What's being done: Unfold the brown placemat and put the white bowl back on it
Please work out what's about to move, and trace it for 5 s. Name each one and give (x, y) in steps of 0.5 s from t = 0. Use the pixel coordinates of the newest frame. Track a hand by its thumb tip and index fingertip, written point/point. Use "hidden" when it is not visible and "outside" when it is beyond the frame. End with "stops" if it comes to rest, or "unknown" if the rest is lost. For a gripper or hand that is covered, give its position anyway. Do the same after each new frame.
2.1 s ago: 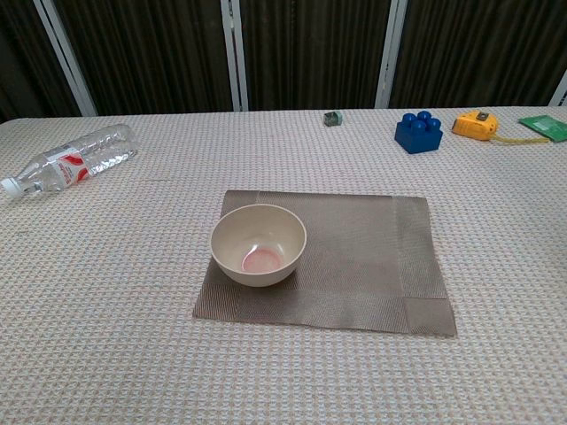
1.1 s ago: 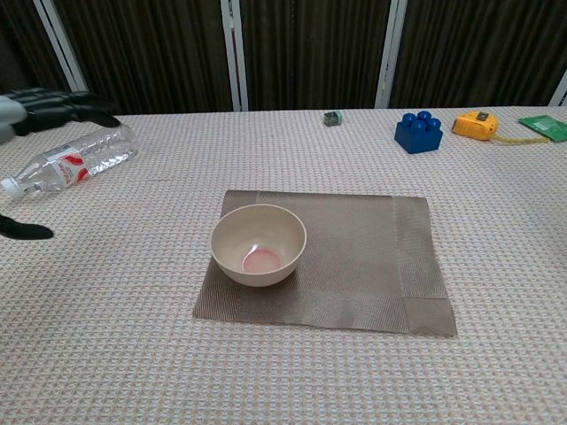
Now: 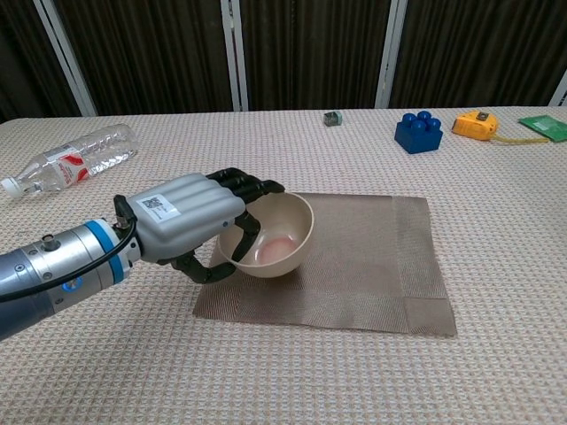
white bowl: (266, 235) (186, 164) (27, 180) (18, 203) (5, 211) stops
left robot hand: (233, 267)/(236, 259) (159, 197)/(160, 187) (0, 204)/(2, 193) (0, 219)/(0, 210) (69, 214)/(89, 189) (168, 283)/(188, 261) (194, 317)/(211, 299) (194, 315)/(209, 298) (184, 311)/(199, 294) (186, 313)/(202, 296) (195, 313)/(210, 297)

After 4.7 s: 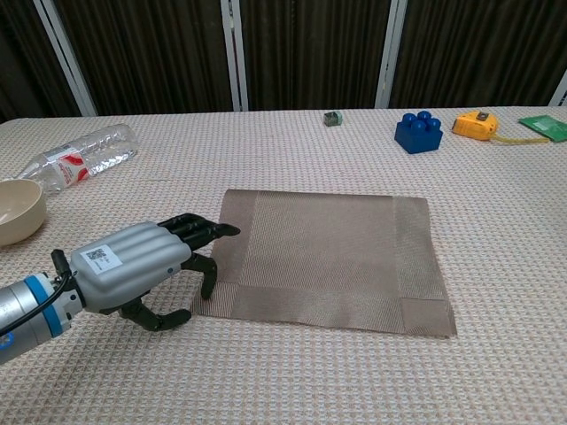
brown placemat: (325, 261) (326, 261) (328, 260) (329, 259) (327, 258) (327, 239) (315, 219) (309, 223) stops
left robot hand: (190, 314)/(206, 297) (198, 312)/(213, 296) (205, 308)/(216, 298) (208, 304)/(214, 299) (227, 239)/(230, 234) (244, 140)/(246, 135) (217, 105)/(217, 98) (173, 101)/(168, 52) outside outside outside
right robot hand: outside outside outside outside outside outside outside outside outside (532, 272)/(470, 205) (487, 291)/(435, 237)

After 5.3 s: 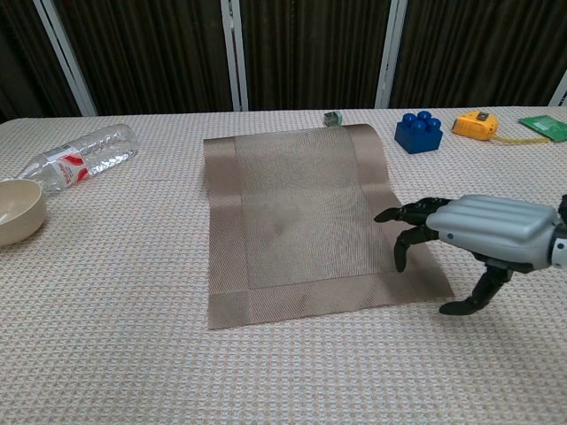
brown placemat: (310, 227) (310, 227) (308, 224) (307, 224) (330, 248) (412, 288) (438, 247) (429, 230) stops
left robot hand: outside outside outside outside outside outside outside outside outside (85, 207)/(131, 105) (180, 232)/(222, 164)
right robot hand: (441, 310)/(400, 270) (434, 307)/(397, 269) (423, 292)/(393, 267) (417, 280)/(415, 274) (455, 288)/(453, 283) (565, 279)/(565, 274) (559, 188)/(558, 185) (549, 143)/(529, 115) (565, 115)/(524, 52) outside outside

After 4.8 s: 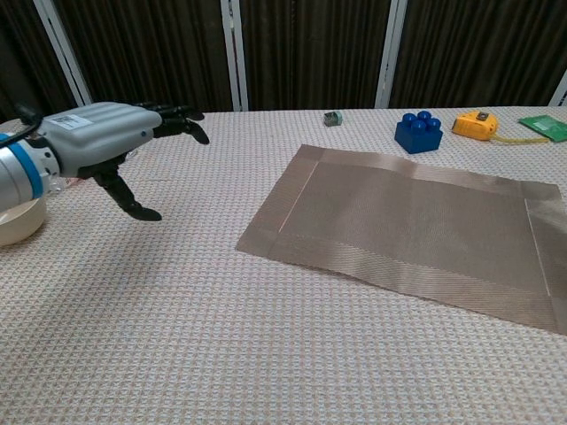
brown placemat: (428, 233) (428, 233) (428, 233) (428, 233) (429, 233) (431, 233) (426, 234) (400, 245) (338, 270) (304, 283) (289, 290)
left robot hand: (160, 218)/(207, 143) (209, 252)/(245, 196) (232, 256)/(260, 211) (241, 254)/(264, 215) (248, 247)/(269, 221) (261, 234)/(272, 225) (264, 229)/(268, 223) (243, 245)/(246, 239) (162, 285)/(167, 279) (116, 306)/(121, 300) (97, 321)/(105, 313)

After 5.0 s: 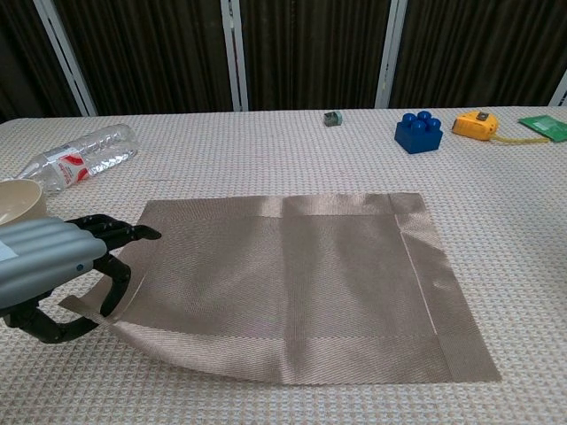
white bowl: (3, 212) (3, 212) (3, 212) (2, 212) (2, 212) (4, 210) (6, 202) (64, 181) (203, 193) (271, 243) (286, 256)
left robot hand: (97, 321)/(105, 313) (51, 283)/(93, 211) (11, 213)/(57, 112) (1, 233)/(36, 138) outside outside (0, 215)/(0, 205) (47, 200)/(49, 187) (172, 219)/(176, 205) (241, 272)/(246, 258) (180, 226)/(216, 141)

